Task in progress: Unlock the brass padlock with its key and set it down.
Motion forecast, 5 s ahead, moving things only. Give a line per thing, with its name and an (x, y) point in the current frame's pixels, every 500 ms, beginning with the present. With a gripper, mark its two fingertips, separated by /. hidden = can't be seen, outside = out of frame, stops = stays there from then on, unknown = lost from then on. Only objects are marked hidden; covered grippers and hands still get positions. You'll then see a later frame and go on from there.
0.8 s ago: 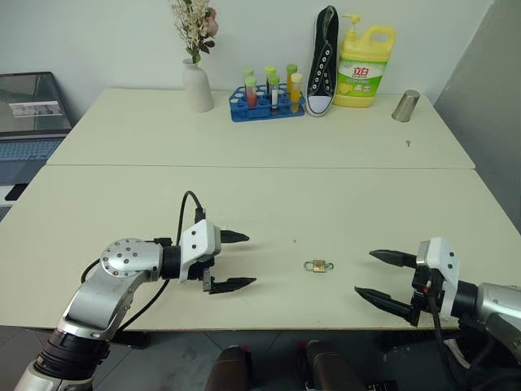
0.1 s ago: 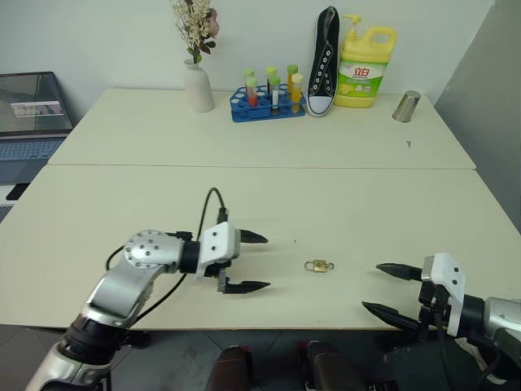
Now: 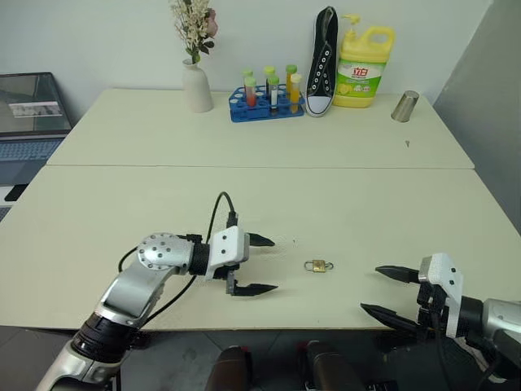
brass padlock: (316, 266) (316, 266) (316, 269) (313, 265) (297, 232) (282, 219) (276, 221) stops
small metal key: (328, 266) (328, 266) (328, 270) (325, 266) (310, 232) (297, 219) (290, 221) stops
left gripper: (275, 244)/(278, 287) (304, 253)/(305, 293) (316, 261)/(317, 285) (320, 259)/(321, 273) (305, 225)/(304, 240) (292, 212)/(290, 226) (286, 214)/(284, 227) stops
right gripper: (374, 269)/(360, 305) (379, 265)/(361, 298) (380, 272)/(361, 306) (377, 270)/(358, 304) (361, 241)/(342, 274) (328, 218)/(315, 249) (301, 212)/(292, 241) (292, 218)/(288, 235) (289, 224)/(289, 227) stops

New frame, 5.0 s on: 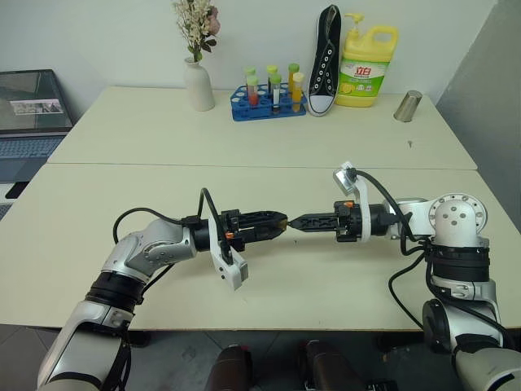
brass padlock: (277, 224) (276, 222) (278, 222) (278, 221) (279, 221) (286, 218) (290, 216) (290, 216) (291, 216) stops
left gripper: (287, 217)/(286, 229) (286, 215)/(285, 227) (289, 214)/(286, 228) (289, 214)/(286, 227) (289, 213)/(287, 230) (288, 200)/(290, 233) (282, 196)/(283, 215) (281, 204)/(279, 206) (285, 210)/(284, 212) (288, 211)/(287, 214) (284, 210)/(283, 219)
right gripper: (287, 222)/(287, 224) (300, 217)/(293, 232) (294, 211)/(284, 231) (280, 217)/(276, 226) (274, 220)/(273, 224) (284, 217)/(283, 223) (291, 215)/(291, 222) (292, 215)/(291, 223) (292, 216)/(291, 223) (292, 217)/(291, 224) (292, 222)/(292, 228)

